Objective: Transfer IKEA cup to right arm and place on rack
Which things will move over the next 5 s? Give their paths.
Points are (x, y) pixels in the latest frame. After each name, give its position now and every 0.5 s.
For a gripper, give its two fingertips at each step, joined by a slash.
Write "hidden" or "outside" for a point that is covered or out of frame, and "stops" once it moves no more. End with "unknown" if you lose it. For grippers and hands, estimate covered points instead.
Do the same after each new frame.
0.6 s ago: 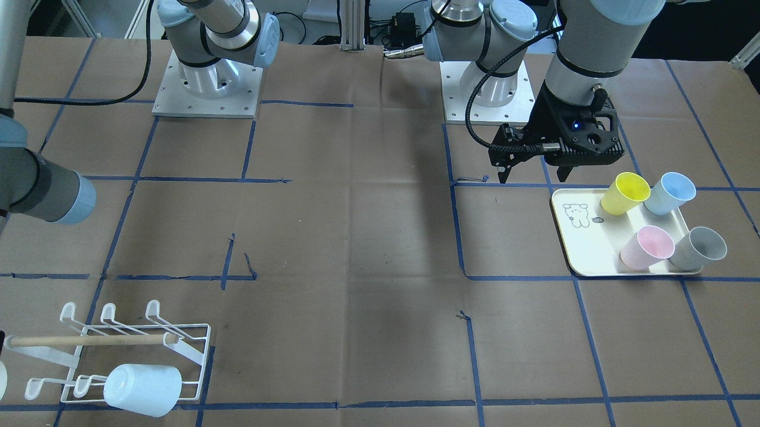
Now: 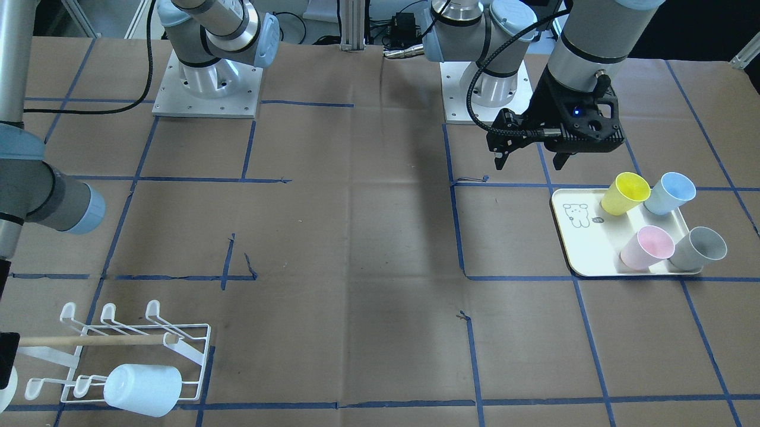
white cup: (0, 388) (7, 389) (14, 390) (22, 387) (31, 384) (39, 389) (46, 393) (51, 395) stops
robot's left gripper: (553, 166)/(501, 166) (557, 179)/(504, 180) stops
robot's right gripper: outside outside outside outside (5, 413)/outside (18, 407)/outside (21, 403)/outside outside (26, 361)/outside (118, 304)/(47, 307) (199, 233)/(137, 239)

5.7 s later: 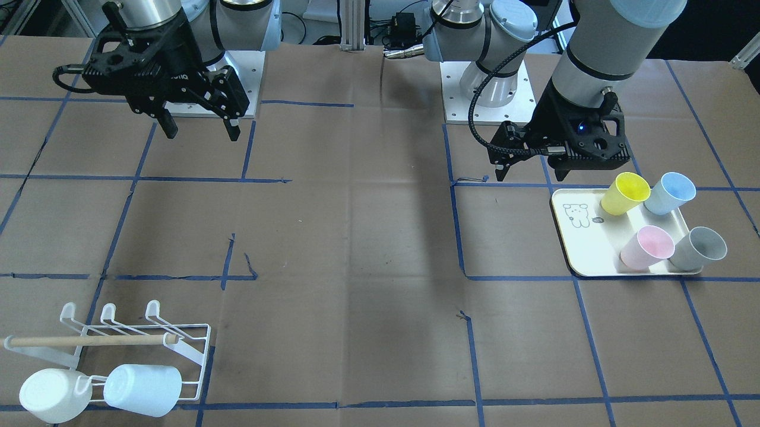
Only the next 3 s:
robot's right gripper: (234, 142)/(178, 140) (227, 130)/(170, 126) (223, 137)/(166, 132) stops

